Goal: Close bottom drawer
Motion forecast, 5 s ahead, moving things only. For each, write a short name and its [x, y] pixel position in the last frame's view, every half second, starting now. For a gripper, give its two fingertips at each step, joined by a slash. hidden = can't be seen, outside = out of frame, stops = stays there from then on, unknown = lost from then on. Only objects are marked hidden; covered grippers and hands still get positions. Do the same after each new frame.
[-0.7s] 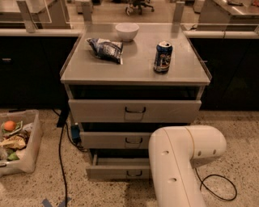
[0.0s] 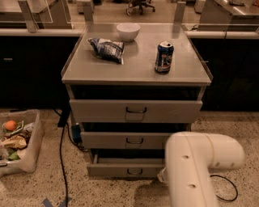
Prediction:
robot gripper: [158, 175]/[160, 174] [159, 177]/[160, 177] [160, 178]/[161, 180] [158, 180]/[159, 182] [152, 180]/[153, 183] [144, 177]/[145, 180] [146, 174]/[147, 177] [145, 172]/[145, 175] [142, 169]/[143, 172] [141, 169]/[142, 171] [140, 168]/[140, 170]

